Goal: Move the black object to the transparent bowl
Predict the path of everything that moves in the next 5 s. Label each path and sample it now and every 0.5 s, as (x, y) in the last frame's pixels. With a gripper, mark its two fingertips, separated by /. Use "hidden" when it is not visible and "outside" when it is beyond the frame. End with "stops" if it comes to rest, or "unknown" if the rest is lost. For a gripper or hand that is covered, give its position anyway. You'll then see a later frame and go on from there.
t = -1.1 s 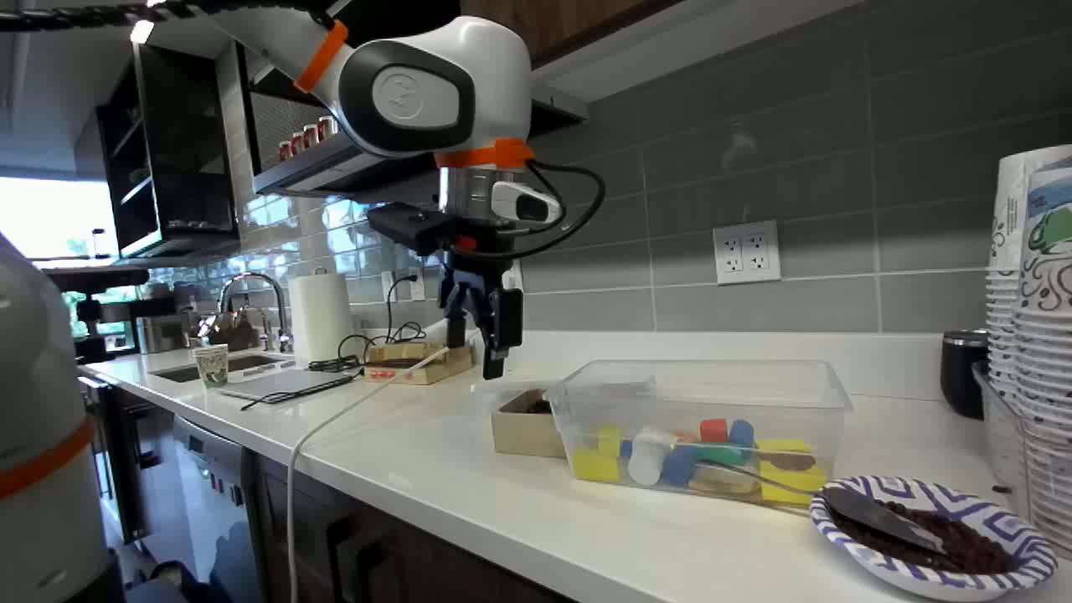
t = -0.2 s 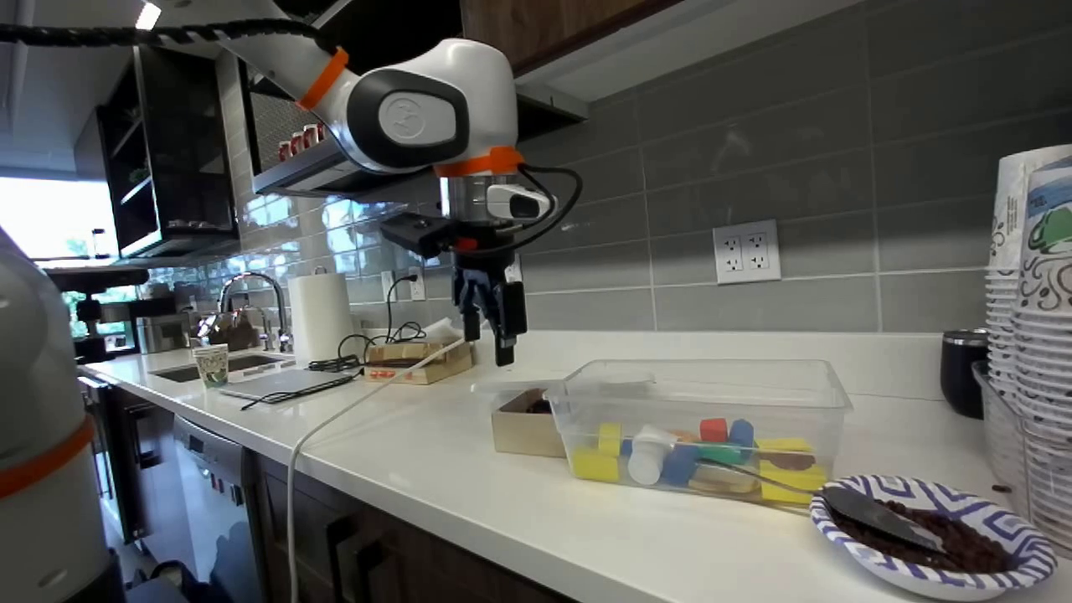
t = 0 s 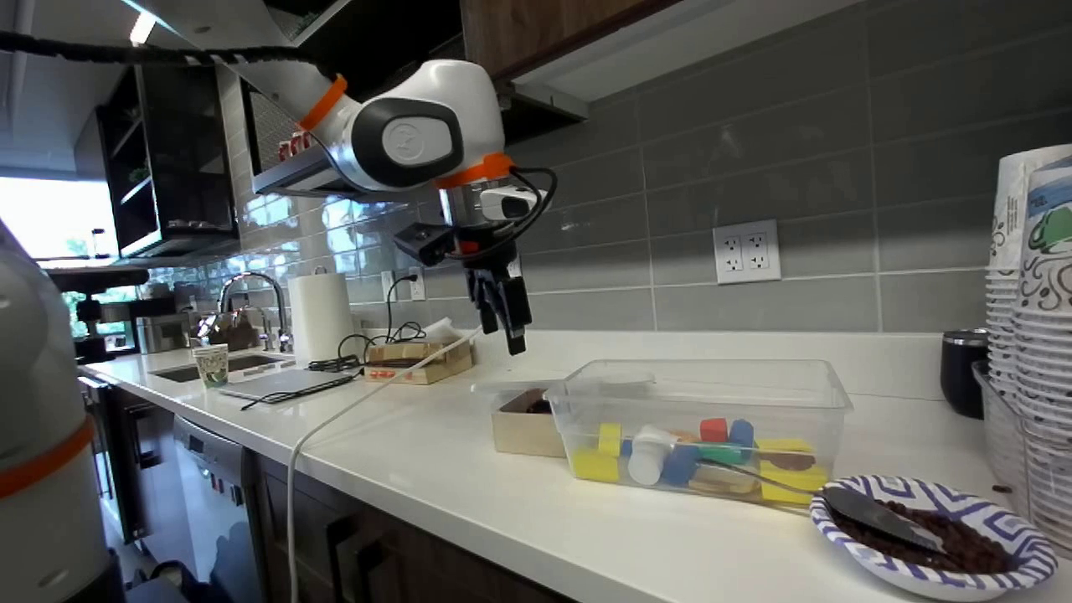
black round object: (543, 414) (543, 414) (543, 414) (543, 414) (543, 414) (543, 414) (543, 414) (544, 414) (546, 412) (551, 398) (550, 366)
gripper: (517, 353)/(492, 334) (526, 373)/(510, 360) (536, 392)/(523, 382) (532, 402)/(517, 392) (543, 399)/(525, 389) (555, 400)/(536, 391) (562, 411)/(542, 402) (560, 416)/(549, 411) (561, 413)/(555, 410) (564, 392)/(558, 390) (555, 367)/(550, 365)

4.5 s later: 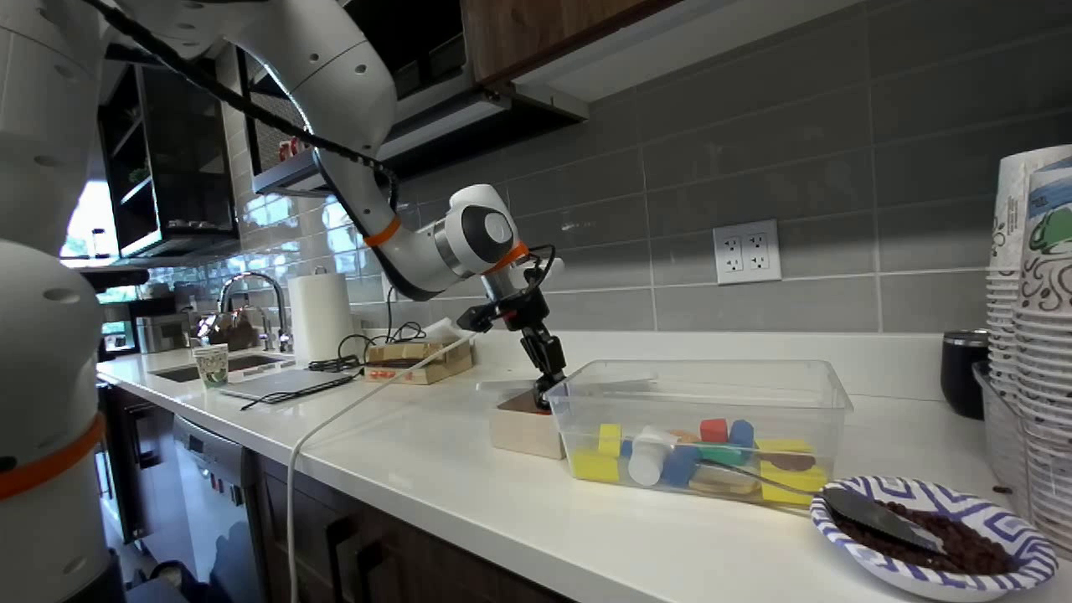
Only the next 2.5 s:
black round object: (551, 397) (549, 363) (548, 330) (581, 347) (615, 365) (641, 379)
gripper: (564, 390)/(558, 388) (554, 365)/(550, 363) (558, 328)/(557, 325) (605, 317)/(606, 312) (634, 353)/(635, 348) (655, 383)/(656, 377)

